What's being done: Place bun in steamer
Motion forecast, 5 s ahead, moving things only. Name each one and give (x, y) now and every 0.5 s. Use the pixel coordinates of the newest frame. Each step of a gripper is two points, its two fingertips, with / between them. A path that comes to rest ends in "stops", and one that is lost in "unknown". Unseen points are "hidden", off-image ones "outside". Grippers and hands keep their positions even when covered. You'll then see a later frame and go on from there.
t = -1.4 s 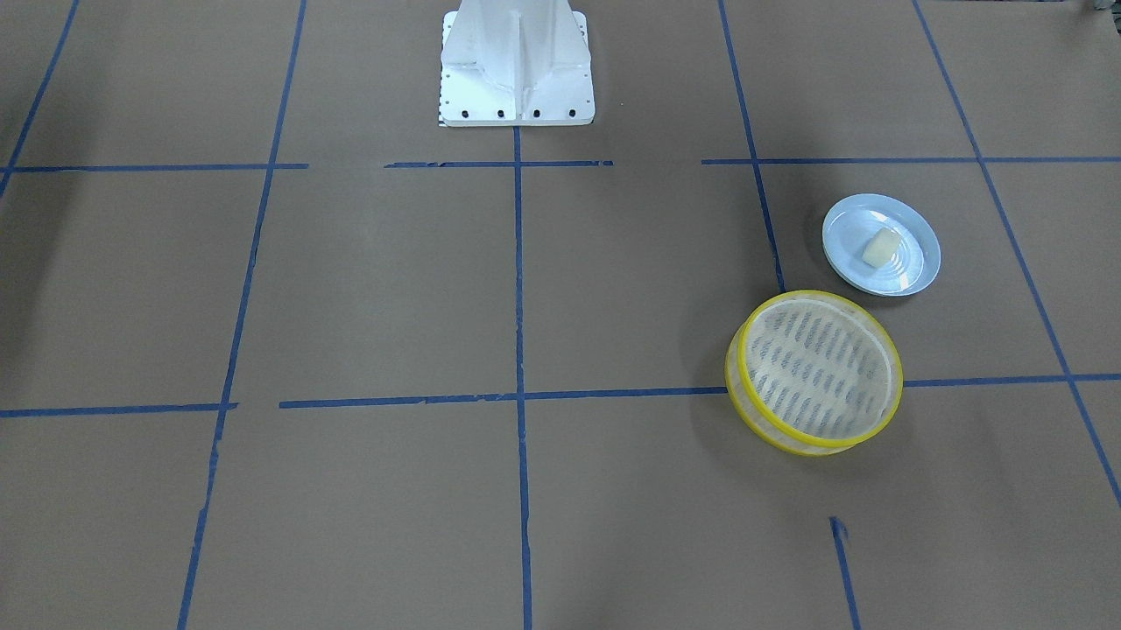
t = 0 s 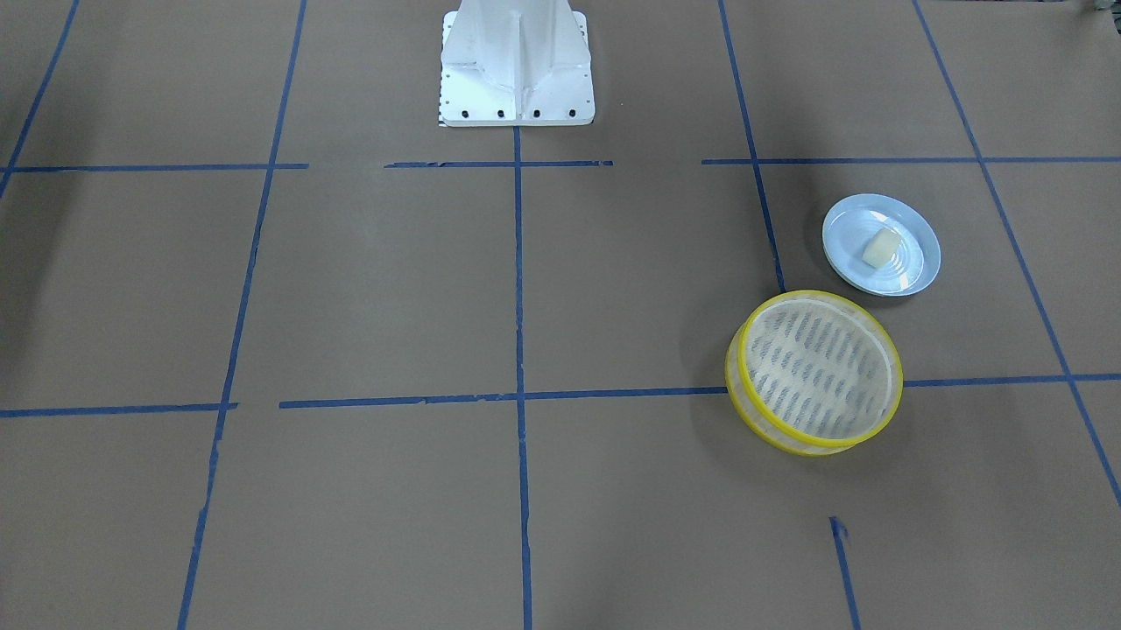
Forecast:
white bun: (881, 248) (881, 248) (881, 248) (881, 248) (881, 248) (881, 248) (881, 249) (888, 251) (886, 264) (873, 294) (859, 324)
robot's left gripper: outside (1091, 253)/(1029, 236) (953, 258)/(896, 239) (907, 255)/(853, 237) (900, 255)/(850, 238) (897, 256)/(853, 241) (899, 260)/(858, 247) (902, 266)/(869, 256) (891, 263)/(871, 256) (902, 269)/(882, 262) (876, 322)/(856, 318)

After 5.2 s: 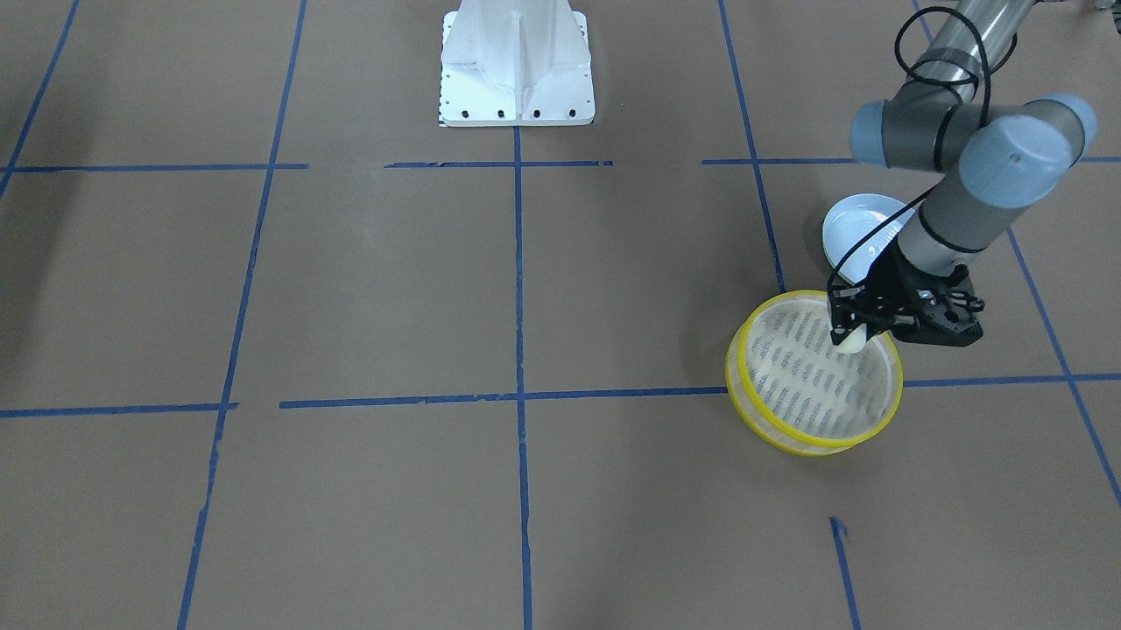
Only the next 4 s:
white bun: (853, 338) (832, 341) (810, 345) (799, 347) stops
robot's left gripper: (855, 341)/(836, 340) (816, 357)/(796, 357) (814, 356)/(791, 356) (834, 354)/(779, 353) (924, 356)/(856, 352) outside/(1066, 293) outside outside outside

